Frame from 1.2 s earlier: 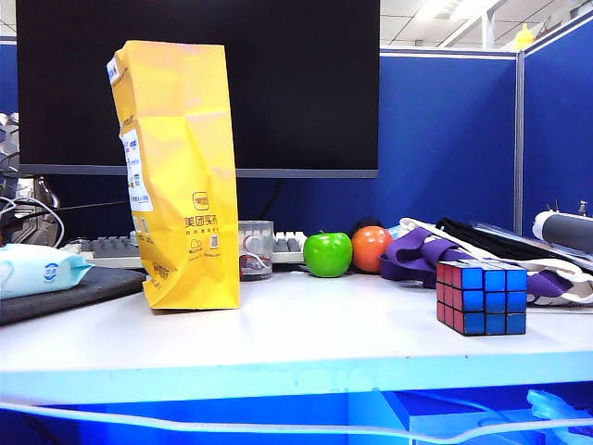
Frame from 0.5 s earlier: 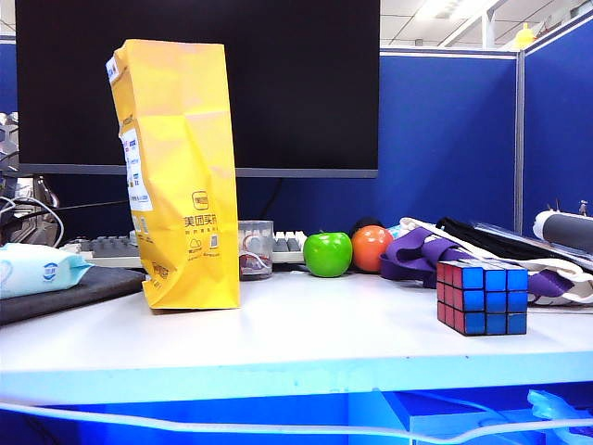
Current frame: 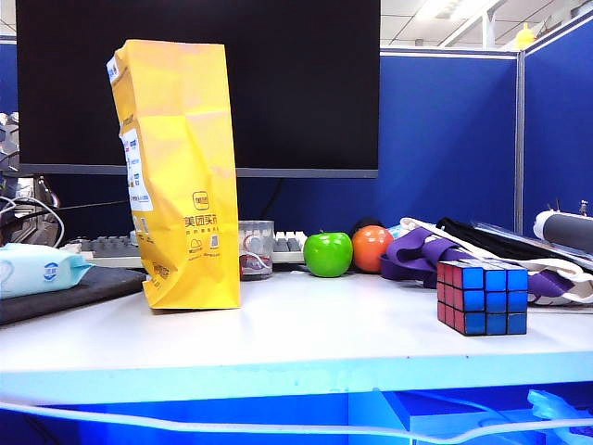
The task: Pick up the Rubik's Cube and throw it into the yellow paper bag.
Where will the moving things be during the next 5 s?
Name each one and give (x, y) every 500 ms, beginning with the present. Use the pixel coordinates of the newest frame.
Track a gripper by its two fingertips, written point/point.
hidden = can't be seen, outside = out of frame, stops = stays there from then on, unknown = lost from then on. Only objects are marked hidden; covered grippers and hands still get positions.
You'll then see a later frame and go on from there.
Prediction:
Rubik's Cube: (482, 298) (482, 298) (482, 298) (480, 298) (479, 298) (466, 267) (401, 127) (298, 2) (212, 0) (175, 14) (168, 38)
yellow paper bag: (179, 174) (179, 174) (179, 174) (179, 174) (179, 174) (179, 174) (179, 174) (179, 174) (179, 174) (179, 174) (151, 178)
robot's left gripper: outside (142, 101)/(142, 101) (214, 113)/(266, 94) (225, 122)/(271, 101) (229, 131)/(275, 109) (228, 132)/(275, 108) outside outside outside outside outside
robot's right gripper: outside (578, 163)/(578, 163) (465, 171)/(535, 197) (428, 260)/(492, 281) (439, 300)/(503, 309) (458, 310)/(500, 314) (381, 144)/(413, 159) outside outside (151, 12)/(175, 45) (147, 4)/(187, 50)

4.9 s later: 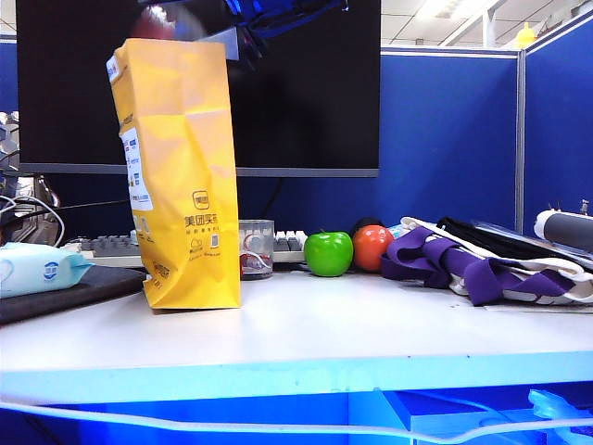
yellow paper bag: (179, 174) (113, 182) (171, 174) (166, 173) stops
robot's right gripper: (147, 4)/(188, 52) outside/(215, 10) outside outside outside (508, 126)/(508, 126) (509, 154)/(510, 154) (510, 158)/(510, 158) (544, 167)/(544, 167) (572, 155)/(572, 156) (591, 151)/(591, 151)

